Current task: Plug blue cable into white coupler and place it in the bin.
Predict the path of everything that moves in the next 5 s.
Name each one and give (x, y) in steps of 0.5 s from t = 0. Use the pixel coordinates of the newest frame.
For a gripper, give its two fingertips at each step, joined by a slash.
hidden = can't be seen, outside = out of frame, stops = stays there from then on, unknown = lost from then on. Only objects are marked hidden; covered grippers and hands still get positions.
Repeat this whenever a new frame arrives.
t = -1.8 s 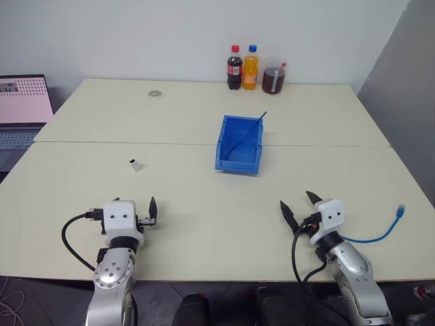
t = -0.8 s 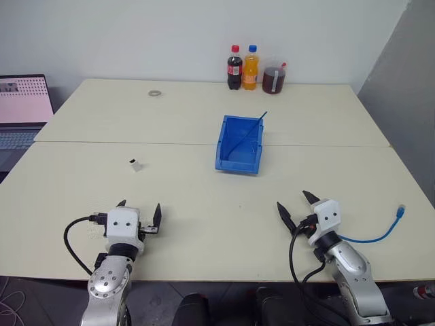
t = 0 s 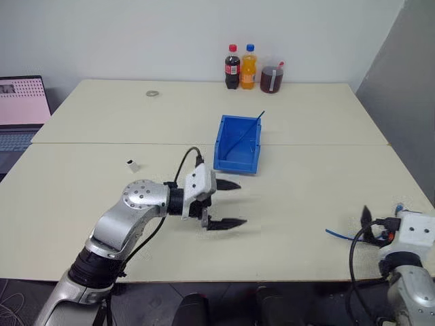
blue ethernet cable: (372, 237) (372, 237) (372, 237) (385, 228) (285, 214) (258, 212) (248, 213) (245, 213) (245, 213) (247, 214) (256, 198)
left gripper: (241, 187)/(247, 221) (248, 198)/(247, 233) (249, 197)/(249, 232) (228, 197)/(230, 230) (169, 205)/(180, 232) (166, 203)/(177, 229) (176, 199)/(186, 224) (187, 200)/(195, 225) (195, 208)/(200, 223) (199, 215)/(202, 222) (207, 204)/(209, 209)
right gripper: (365, 205)/(401, 206) (378, 219)/(410, 215) (389, 223)/(404, 217) (374, 205)/(377, 202) (259, 204)/(261, 201) (236, 215)/(235, 202) (234, 228)/(231, 202) (233, 229)/(232, 197) (232, 223)/(235, 191) (239, 227)/(245, 196) (241, 237)/(250, 209)

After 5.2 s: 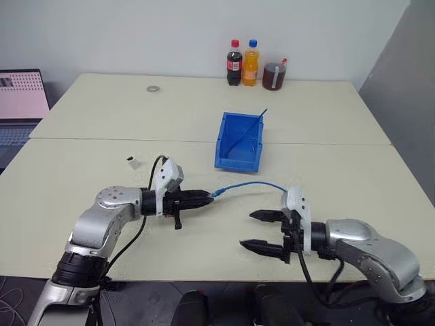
blue ethernet cable: (261, 186) (273, 177) (279, 174) (285, 170) (287, 170) (287, 170) (290, 170) (293, 173) stops
left gripper: (212, 195)/(214, 200) (218, 191)/(219, 195) (220, 189)/(222, 194) (223, 188)/(224, 192) (225, 189)/(226, 193) (224, 185)/(228, 194) (212, 191)/(221, 213) (148, 171)/(181, 177) (124, 173)/(157, 168) (124, 170)/(152, 166) (127, 169)/(148, 165)
right gripper: (239, 242)/(249, 215) (230, 218)/(240, 198) (226, 202)/(236, 188) (223, 186)/(231, 177) (223, 183)/(226, 179) (224, 183)/(226, 179) (228, 183)/(230, 179) (233, 186)/(236, 182) stops

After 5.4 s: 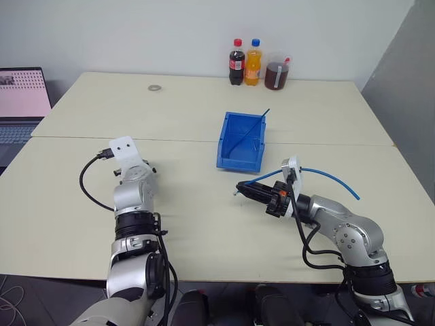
blue ethernet cable: (293, 173) (293, 173) (313, 188) (300, 184) (275, 184) (262, 186) (259, 186) (257, 185) (255, 184) (254, 183) (250, 183)
white coupler: hidden hidden (203, 188) (209, 206) (212, 215) (212, 215) (212, 215) hidden hidden hidden hidden
left gripper: (129, 168)/(145, 164) (137, 169)/(146, 167) (189, 181)/(196, 188) (210, 201)/(212, 212) (214, 210)/(213, 222) stops
right gripper: (236, 187)/(239, 183) (236, 187)/(239, 183) (247, 206)/(250, 201) (235, 203)/(237, 198) (219, 205)/(221, 199) (211, 209)/(213, 203) (210, 209)/(212, 203) (209, 210)/(211, 204) (208, 212)/(210, 206) stops

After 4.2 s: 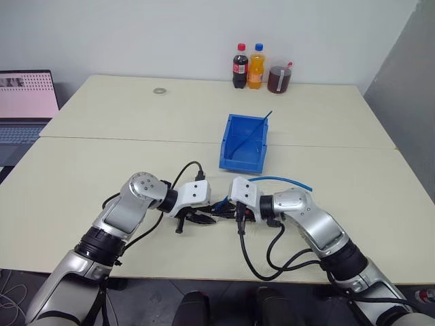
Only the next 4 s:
blue ethernet cable: (256, 183) (252, 183) (249, 183) (247, 184) (249, 186) (253, 179) (284, 126) (271, 126) (258, 126)
white coupler: hidden hidden hidden hidden hidden (206, 213) (224, 159) (229, 154) (234, 149)
left gripper: (215, 211)/(216, 222) (214, 212)/(215, 223) (213, 213)/(214, 225) (212, 215)/(213, 227) (214, 215)/(216, 229) (208, 205)/(214, 228) (190, 171)/(203, 194) (196, 157)/(211, 180) (202, 143)/(219, 166)
right gripper: (208, 212)/(210, 206) (207, 214)/(209, 207) (207, 215)/(209, 209) (206, 217)/(208, 211) (207, 219)/(209, 213) (207, 211)/(210, 205) (226, 150)/(228, 145) (242, 141)/(251, 132) (259, 132)/(273, 119)

